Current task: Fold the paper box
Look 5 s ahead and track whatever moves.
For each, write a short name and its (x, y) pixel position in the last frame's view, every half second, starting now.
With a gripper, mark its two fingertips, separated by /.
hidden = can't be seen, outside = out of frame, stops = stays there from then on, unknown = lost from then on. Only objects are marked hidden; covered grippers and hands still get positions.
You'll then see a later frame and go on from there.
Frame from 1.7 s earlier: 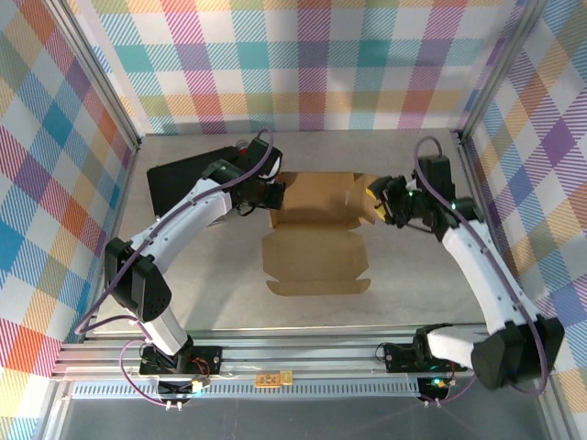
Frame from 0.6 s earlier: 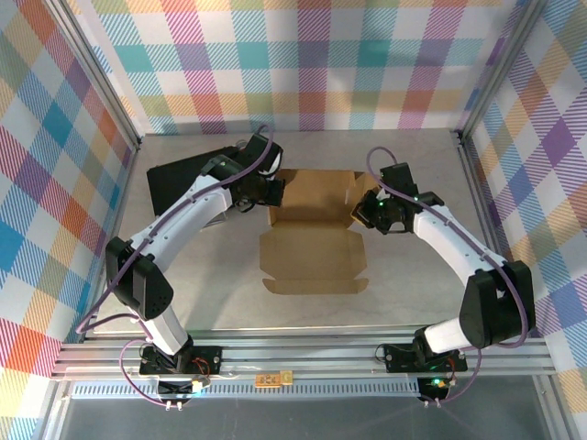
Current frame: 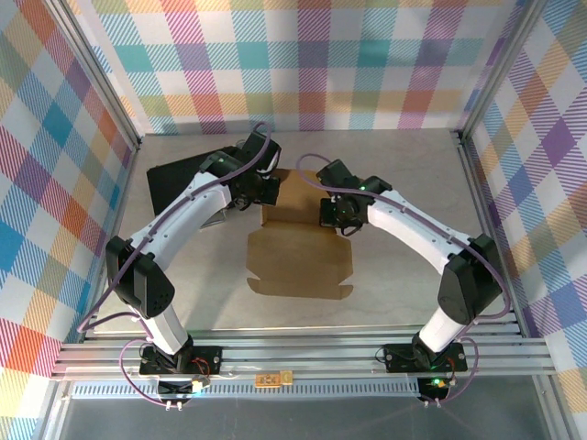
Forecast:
brown cardboard box: (301, 233) (313, 229) (318, 217) (321, 209) (322, 210) (319, 210) (318, 212) (318, 213) (319, 214) (321, 213) (324, 211)
robot's right gripper: (331, 219)/(332, 219) (319, 210)/(335, 207) (399, 142)/(406, 153) (378, 160)/(378, 167) (363, 163)/(365, 169) (350, 164)/(353, 169) (340, 173)/(349, 174) (340, 177)/(344, 176) (342, 176)/(346, 175) (341, 180)/(346, 179) (347, 175)/(348, 175)

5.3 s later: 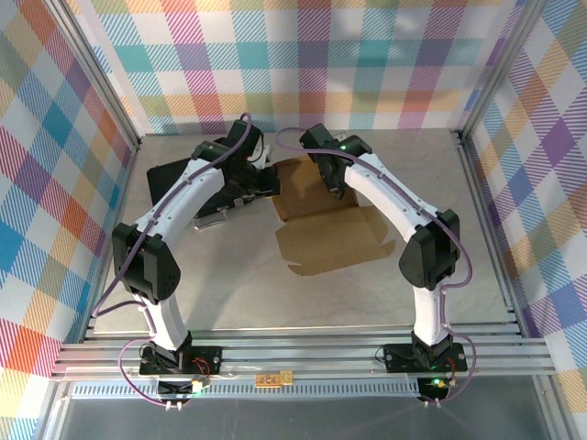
robot's right gripper: (352, 174)/(353, 174) (347, 177)/(350, 177) (344, 185)/(350, 183) (352, 179)/(353, 179) (356, 176)/(358, 176) (352, 174)/(362, 173) (350, 168)/(363, 167) (351, 172)/(357, 171) (355, 172)/(357, 172) (351, 172)/(361, 170) (342, 167)/(359, 165)

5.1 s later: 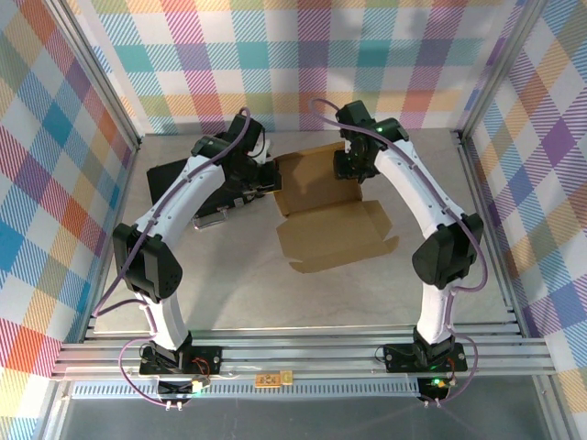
brown cardboard box: (327, 206) (325, 208) (316, 209) (311, 212) (305, 214) (299, 217) (288, 219) (285, 225) (289, 229) stops
robot's left gripper: (278, 188)/(278, 188) (277, 188)/(277, 188) (275, 200)/(280, 199) (278, 205)/(278, 205) (268, 204)/(275, 203) (268, 200)/(268, 200) (251, 200)/(252, 200) (246, 201)/(247, 201) (238, 202)/(252, 200) (247, 200)/(258, 199) (252, 202)/(252, 202)
robot's right gripper: (343, 173)/(359, 171) (354, 174)/(356, 173) (354, 177)/(355, 177) (348, 185)/(350, 185) (343, 190)/(345, 190) (340, 190)/(342, 189) (327, 191)/(329, 191) (325, 196)/(327, 196) stops

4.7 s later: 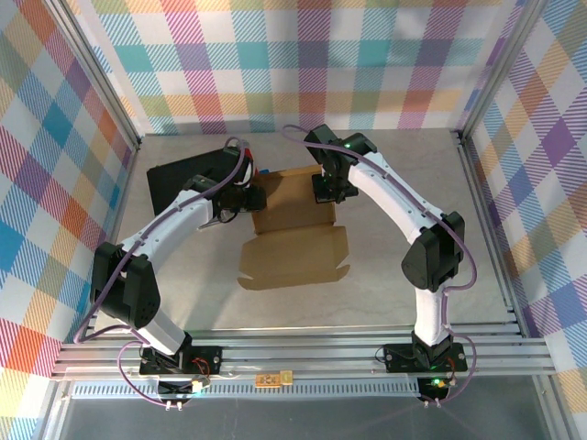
brown cardboard box: (293, 228) (289, 229) (293, 227) (292, 226) (295, 218) (309, 198) (315, 189) (313, 191) (311, 194) (297, 211) (281, 224)
robot's left gripper: (248, 201)/(260, 200) (250, 201)/(251, 201) (243, 203)/(259, 204) (253, 212)/(255, 212) (237, 204)/(253, 203) (223, 199)/(239, 186) (265, 224)/(278, 207) (278, 222)/(281, 219) (274, 231)/(274, 230) (261, 226)/(261, 226) (242, 204)/(242, 204)
robot's right gripper: (330, 198)/(332, 198) (328, 198)/(329, 197) (331, 196)/(332, 196) (330, 196)/(332, 196) (329, 194)/(330, 194) (364, 193)/(366, 194) (362, 193)/(363, 193) (361, 194)/(362, 195) (355, 197)/(356, 197) (342, 198)/(356, 206) (322, 176)/(338, 181)

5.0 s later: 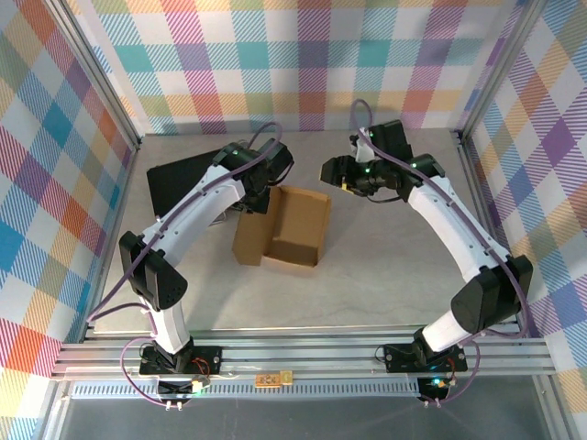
brown cardboard box: (281, 224) (284, 217) (290, 221) (290, 221) (290, 221) (292, 216) (293, 218) (294, 219) (293, 213) (295, 209) (296, 203)
robot's left gripper: (242, 205)/(242, 205) (262, 191)/(262, 191) (271, 193)/(271, 193) (272, 193)/(272, 193) (264, 177)/(280, 191) (219, 222)/(240, 226) (230, 217)/(249, 220) (239, 210)/(254, 212) (249, 205)/(249, 205) (258, 205)/(258, 205) (257, 198)/(257, 198)
robot's right gripper: (322, 177)/(338, 183) (321, 185)/(334, 172) (306, 189)/(314, 173) (306, 182)/(310, 175) (310, 184)/(311, 184) (322, 185)/(322, 184) (324, 188)/(324, 188) (323, 189)/(324, 189) (324, 186)/(324, 186) (324, 183)/(325, 183) (321, 176)/(323, 176)

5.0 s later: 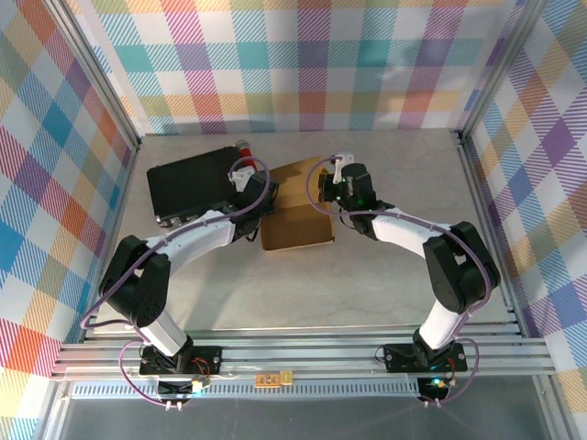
brown cardboard box: (296, 203) (305, 211) (307, 206) (309, 205) (313, 212) (308, 221) (309, 226) (305, 234) (302, 238) (299, 241) (297, 236)
robot's left gripper: (257, 198)/(257, 198) (267, 202)/(267, 202) (270, 205)/(270, 205) (270, 208)/(270, 208) (272, 211)/(272, 211) (267, 210)/(267, 210) (271, 210)/(271, 210) (271, 210)/(271, 210) (271, 210)/(271, 210) (267, 220)/(271, 220) (267, 231)/(282, 229)
robot's right gripper: (321, 176)/(323, 176) (325, 184)/(331, 184) (329, 198)/(339, 201) (354, 175)/(365, 186) (362, 132)/(371, 146) (338, 179)/(346, 192) (336, 187)/(343, 200) (334, 202)/(341, 216) (331, 212)/(336, 224) (330, 224)/(334, 232) (330, 226)/(334, 232)

